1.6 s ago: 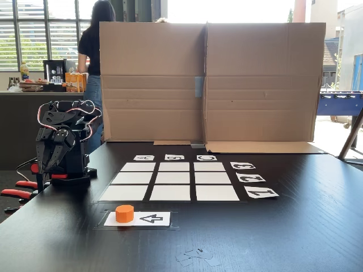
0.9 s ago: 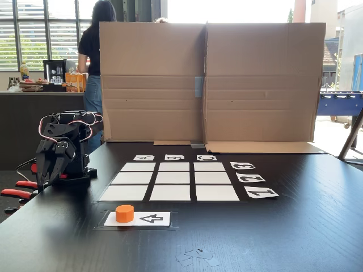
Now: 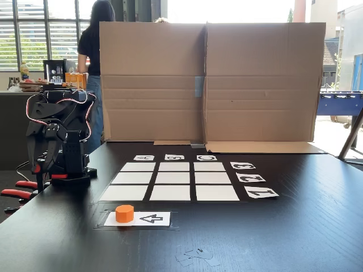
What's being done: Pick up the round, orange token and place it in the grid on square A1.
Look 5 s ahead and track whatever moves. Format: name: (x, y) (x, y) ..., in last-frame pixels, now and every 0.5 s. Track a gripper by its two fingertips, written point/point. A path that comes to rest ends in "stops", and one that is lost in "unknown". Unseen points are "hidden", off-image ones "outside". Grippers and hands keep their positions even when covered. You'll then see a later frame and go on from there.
black robot gripper: (33, 173)/(45, 172) (42, 179)/(63, 176) (51, 185)/(80, 180) (60, 190)/(98, 184) (77, 198)/(115, 190) (94, 206)/(132, 197) (108, 213)/(145, 203) (109, 216)/(145, 208) (111, 220)/(145, 212) (111, 220)/(141, 214) (112, 220)/(134, 217)

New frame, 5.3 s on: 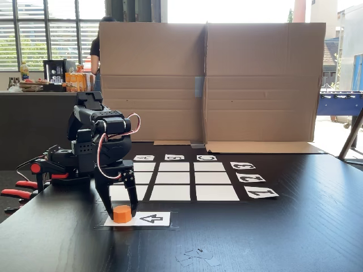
orange token: (123, 214) (123, 193) (111, 152) (112, 157) (114, 163) (117, 172) (120, 181) (121, 187) stops
black robot gripper: (112, 220)/(134, 217) (113, 199)/(135, 196) (102, 160)/(123, 155) (104, 163)/(123, 159) (107, 168)/(124, 164) (109, 177)/(126, 173) (112, 186)/(129, 181) (113, 192)/(129, 188) (113, 194)/(130, 190) (114, 192)/(138, 185) (115, 190)/(147, 178)

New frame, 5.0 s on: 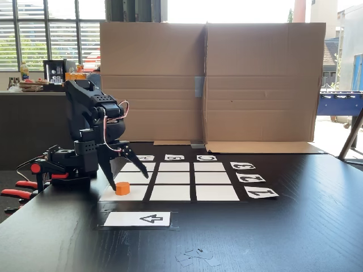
black robot gripper: (115, 190)/(147, 178) (99, 169)/(136, 156) (54, 146)/(87, 142) (48, 161)/(71, 158) (42, 175)/(55, 174) (39, 185)/(47, 184) (39, 190)/(44, 188) stops

